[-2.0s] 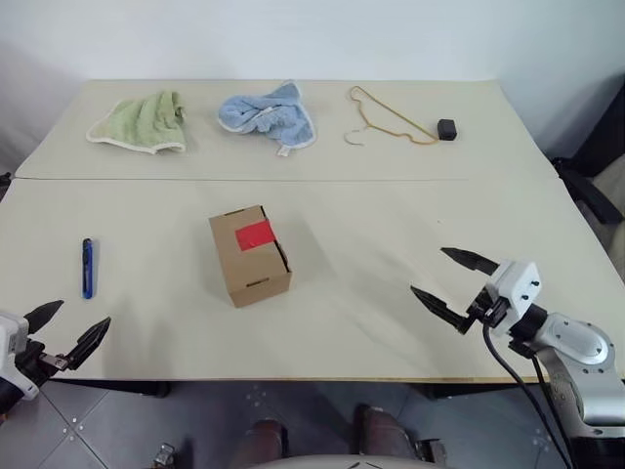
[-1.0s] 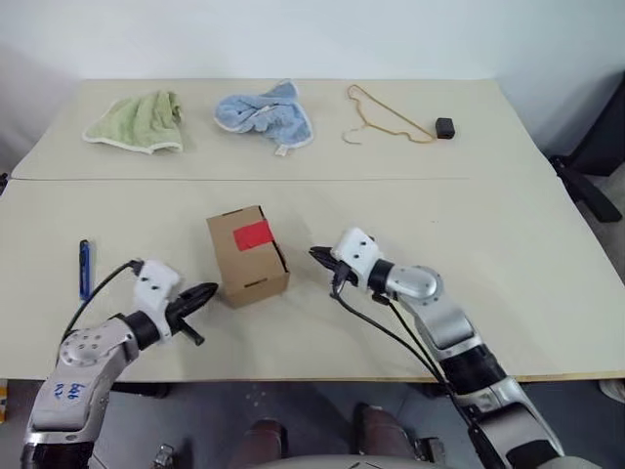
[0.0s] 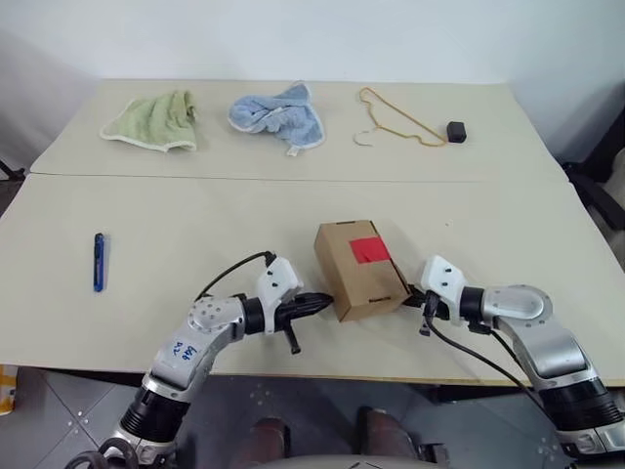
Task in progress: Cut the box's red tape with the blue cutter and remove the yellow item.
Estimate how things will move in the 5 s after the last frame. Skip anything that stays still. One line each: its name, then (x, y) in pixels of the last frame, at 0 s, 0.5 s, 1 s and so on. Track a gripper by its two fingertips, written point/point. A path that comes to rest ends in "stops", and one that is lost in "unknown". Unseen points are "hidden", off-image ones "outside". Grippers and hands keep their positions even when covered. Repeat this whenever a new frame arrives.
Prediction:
blue cutter: (88, 268) (88, 268) (88, 268) (88, 268) (79, 270) (75, 272) (82, 268) (98, 258) (129, 253) (159, 260) (153, 262)
left gripper: (332, 297)/(333, 300) (307, 299)/(308, 302) (98, 308)/(132, 316) (9, 332)/(38, 338) (45, 280)/(102, 282) (54, 269)/(119, 271) (66, 270)/(113, 271) (97, 267)/(112, 267) (124, 266)/(132, 267) (147, 271)/(158, 277) (138, 269)/(168, 281)
right gripper: (398, 288)/(397, 293) (391, 272)/(390, 277) (397, 246)/(389, 288) (400, 239)/(390, 302) (404, 250)/(394, 313) (408, 252)/(393, 312) (407, 253)/(392, 313) (406, 255)/(392, 314) (405, 255)/(390, 315) (403, 255)/(387, 314) (402, 249)/(385, 309)

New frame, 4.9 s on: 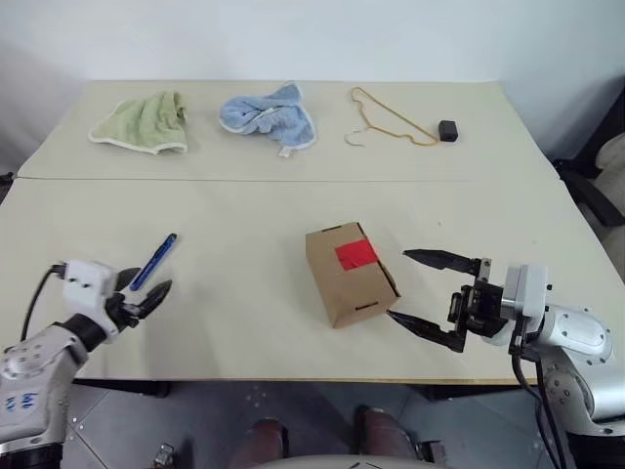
blue cutter: (153, 262) (153, 262) (153, 262) (152, 263) (192, 272) (266, 311) (328, 342) stops
left gripper: (141, 269)/(172, 280) (126, 271)/(153, 282) (136, 262)/(164, 272) (147, 268)/(153, 272) (183, 275)/(186, 281) (254, 309)/(256, 317) (314, 337)/(314, 346) stops
right gripper: (402, 252)/(386, 311) (402, 238)/(384, 300) (402, 238)/(382, 300) (403, 237)/(382, 298) (399, 243)/(381, 308) (376, 294)/(368, 329) (353, 337)/(354, 345) (345, 341)/(345, 347) (346, 338)/(346, 343) (349, 340)/(349, 345) (338, 341)/(338, 346)

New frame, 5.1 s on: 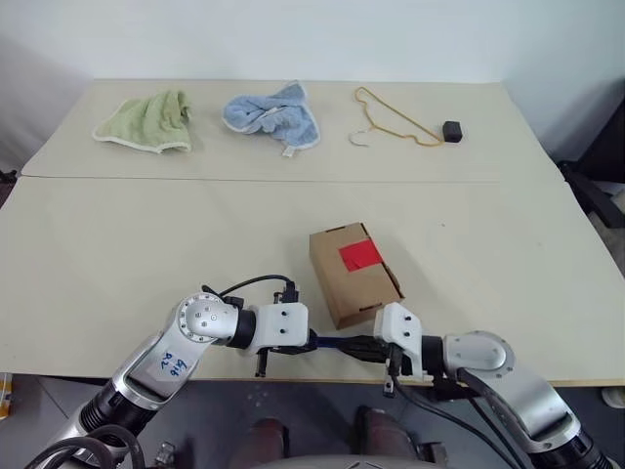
blue cutter: (333, 343) (319, 343) (337, 328) (350, 317) (349, 314) (349, 313) (349, 313) (350, 313) (415, 283) (427, 238) (418, 208)
left gripper: (318, 337)/(318, 347) (308, 336)/(307, 347) (324, 319)/(323, 331) (338, 308)/(336, 321) (341, 307)/(339, 320) (340, 305)/(338, 318) (340, 305)/(338, 318) (342, 293)/(339, 325) (283, 271)/(285, 287) (315, 259)/(317, 267) (348, 251)/(348, 255)
right gripper: (335, 341)/(335, 346) (374, 334)/(371, 355) (376, 322)/(361, 337) (370, 314)/(354, 321) (366, 310)/(358, 315) (371, 314)/(363, 320) (372, 313)/(367, 318) (373, 313)/(368, 318) (441, 283)/(437, 288) (449, 236)/(445, 241) (436, 204)/(432, 209)

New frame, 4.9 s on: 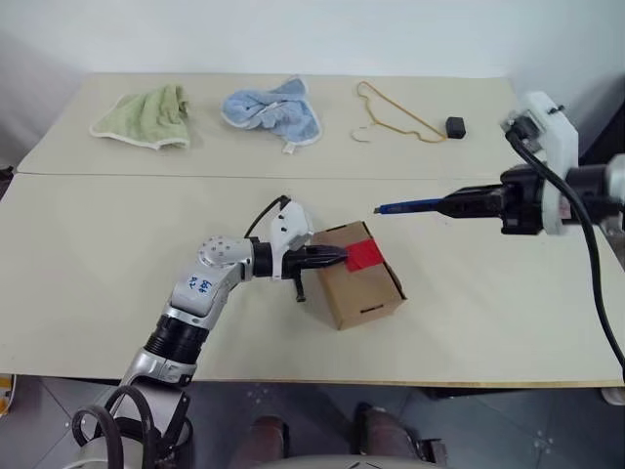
blue cutter: (420, 206) (408, 216) (408, 225) (406, 224) (404, 223) (402, 223) (399, 225) (403, 231) (409, 243) (422, 252) (452, 239)
right gripper: (438, 202)/(435, 207) (426, 210)/(423, 215) (422, 219)/(419, 224) (420, 218)/(417, 223) (419, 218)/(416, 223) (414, 218)/(411, 223) (410, 218)/(408, 224) (413, 226)/(411, 232) (422, 241)/(419, 247) (440, 252)/(437, 258) (481, 241)/(477, 246)

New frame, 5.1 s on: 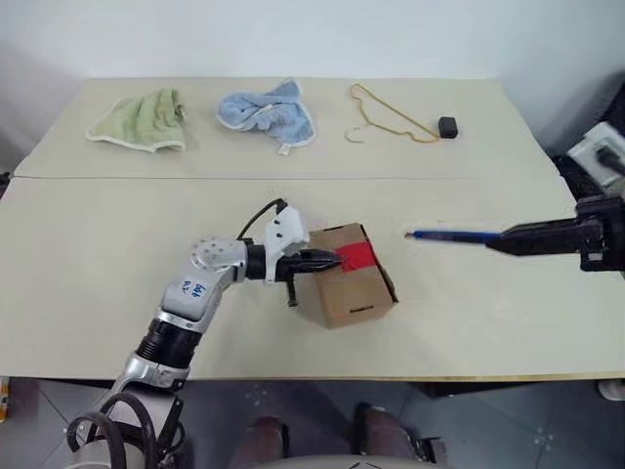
cardboard box with red tape: (350, 276) (346, 275) (346, 275) (342, 278) (336, 283) (331, 287) (331, 287) (331, 287) (331, 287) (333, 287) (343, 288)
blue cutter: (458, 236) (501, 231) (500, 246) stops
left gripper: (343, 257)/(343, 261) (287, 243)/(287, 247) (277, 272)/(277, 275) (279, 274)/(279, 277) (278, 275)/(278, 278) (276, 276)/(276, 278) (308, 268)/(308, 272) (326, 264)/(326, 268) stops
right gripper: (489, 238)/(485, 244) (514, 241)/(508, 247) (522, 237)/(494, 251) (465, 247)/(448, 263) (432, 261)/(418, 276) (399, 275)/(389, 288) (384, 260)/(365, 275) (375, 252)/(350, 266) (384, 254)/(358, 267) (376, 257)/(356, 262) (382, 270)/(374, 276)

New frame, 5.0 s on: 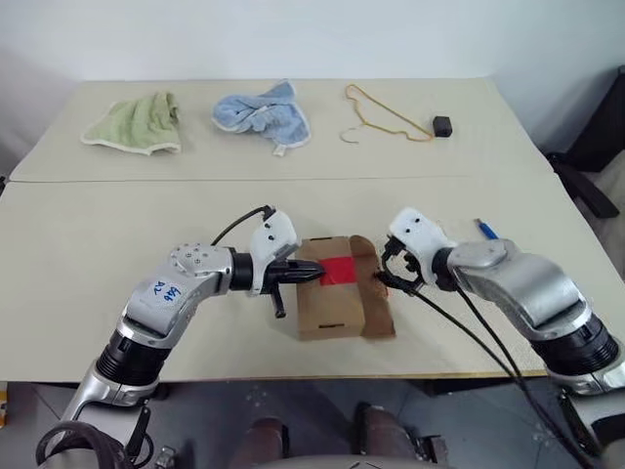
cardboard box with red tape: (343, 288) (344, 288) (341, 288) (340, 288) (340, 287) (384, 275) (428, 262) (447, 260) (450, 260) (453, 260) (442, 271)
blue cutter: (500, 246) (500, 246) (500, 246) (500, 246) (500, 246) (507, 249) (513, 253) stops
yellow soft item: hidden hidden hidden hidden hidden hidden hidden hidden hidden (429, 271) (397, 281)
left gripper: (325, 269)/(325, 273) (324, 269)/(324, 273) (321, 269)/(321, 273) (320, 271)/(320, 275) (317, 273)/(317, 277) (351, 272)/(351, 276) (384, 271)/(384, 275) (398, 269)/(398, 273) (409, 268)/(409, 271) (421, 266)/(421, 270) (375, 276)/(375, 280)
right gripper: (382, 270)/(374, 276) (403, 253)/(377, 276) (368, 274)/(362, 278) (358, 274)/(354, 279) (355, 277)/(352, 281) (394, 258)/(390, 263) (433, 239)/(429, 244) (447, 234)/(443, 239) (452, 232)/(448, 237) (456, 231)/(452, 236) (463, 245)/(459, 250)

